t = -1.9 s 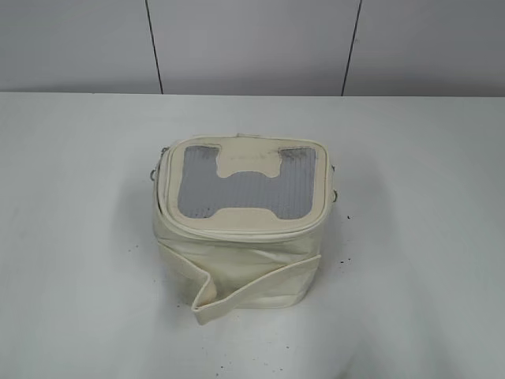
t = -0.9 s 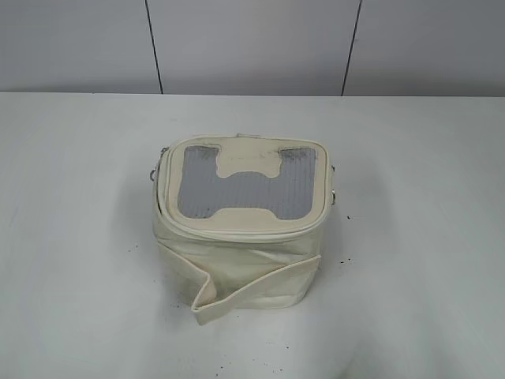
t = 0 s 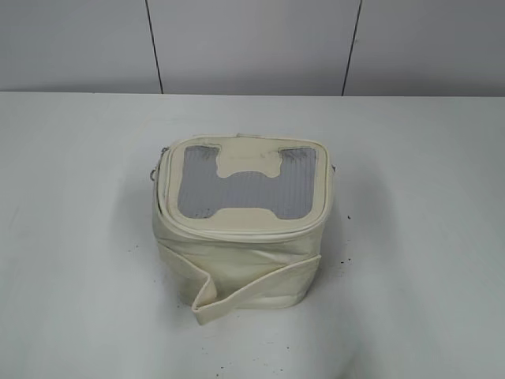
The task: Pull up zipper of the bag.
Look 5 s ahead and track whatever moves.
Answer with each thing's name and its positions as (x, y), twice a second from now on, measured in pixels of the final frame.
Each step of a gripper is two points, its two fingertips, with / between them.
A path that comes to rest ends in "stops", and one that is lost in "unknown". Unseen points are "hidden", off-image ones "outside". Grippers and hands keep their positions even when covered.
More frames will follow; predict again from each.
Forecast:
metal ring zipper pull: (156, 167) (156, 167) (156, 167) (156, 167) (156, 166) (154, 163) (152, 161) (152, 159) (152, 158) (151, 168) (143, 201)
robot's left gripper: outside outside (58, 138)/(77, 136) (101, 161)/(117, 163) (113, 164)/(131, 165) (119, 169)/(134, 182) (109, 141)/(127, 164) (133, 140)/(150, 167) (152, 166)/(156, 171) (146, 187)/(146, 187) (129, 219)/(129, 219)
robot's right gripper: outside outside (334, 79)/(356, 58) (215, 116)/(229, 98) (207, 141)/(220, 125) (213, 147)/(217, 142) (215, 145)/(216, 144) (215, 145)/(216, 144) (215, 145)/(215, 144) (216, 138)/(217, 137) (216, 137)/(217, 136)

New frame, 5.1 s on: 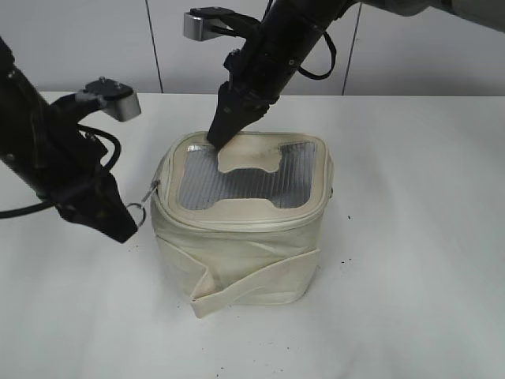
metal ring zipper pull: (141, 207) (224, 258) (264, 259) (250, 256) (246, 257) (245, 257) (247, 258) stops
robot's left gripper: (127, 231)/(127, 231) (215, 303)/(215, 303) (268, 294)/(268, 294) (230, 264)/(260, 288) (180, 106)/(214, 115) (236, 98)/(262, 110) (256, 132)/(278, 147) (270, 151)/(273, 152) stops
robot's right gripper: (216, 137)/(217, 136) (217, 137)/(218, 137) (216, 137)/(217, 137) (236, 114)/(256, 104) (318, 82)/(343, 75) (396, 158)/(425, 150) (368, 203)/(392, 191) (350, 208)/(373, 196) (324, 196)/(343, 183) (326, 193)/(326, 193) (355, 204)/(355, 204)

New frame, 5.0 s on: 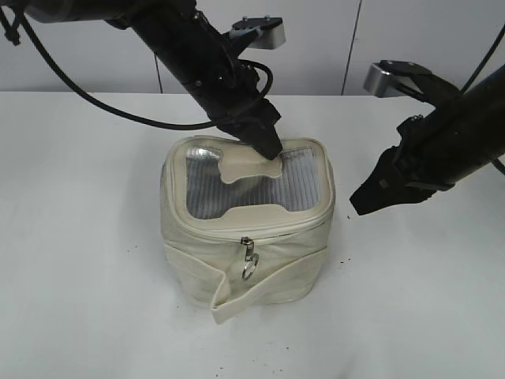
robot's right gripper: (357, 206)/(357, 206) (349, 208)/(364, 197) (315, 200)/(331, 187) (327, 188)/(327, 188) (352, 203)/(353, 203) (329, 200)/(348, 182) (319, 185)/(320, 185) (345, 206)/(345, 206) (369, 255)/(369, 255) (355, 212)/(373, 195) (317, 188)/(334, 171)

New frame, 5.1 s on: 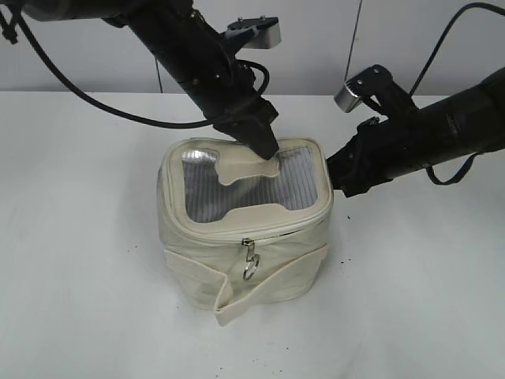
metal ring zipper pull: hidden (337, 185) hidden hidden hidden hidden hidden (343, 202) (352, 214) (333, 248) (288, 265)
robot's right gripper: (312, 181)/(319, 174) (342, 196)/(342, 196) (354, 206)/(354, 206) (351, 200)/(364, 187) (315, 195)/(332, 178) (311, 187)/(312, 186) (332, 222)/(332, 222) (340, 218)/(340, 218) (357, 235)/(357, 235) (367, 273)/(367, 273) (265, 305)/(266, 304)

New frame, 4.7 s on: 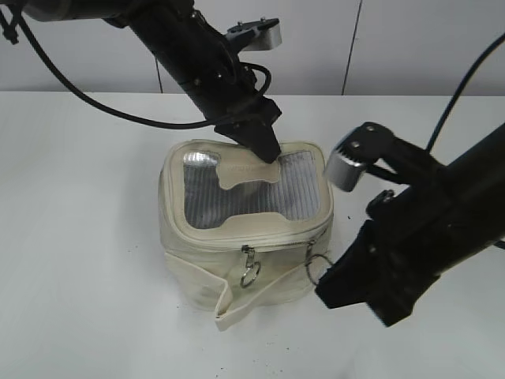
metal ring zipper pull: (250, 268) (240, 266) (235, 268) (236, 272) stops
metal ring zipper pull: (317, 265) (266, 266) (253, 274) stops
robot's left gripper: (270, 156)/(272, 157) (271, 159)/(273, 160) (268, 157)/(274, 159) (192, 86)/(208, 94) (75, 5)/(98, 15) outside outside stops
robot's right gripper: (330, 297)/(330, 297) (233, 300)/(233, 299) (283, 273)/(318, 247) (414, 208)/(462, 192) outside outside stops

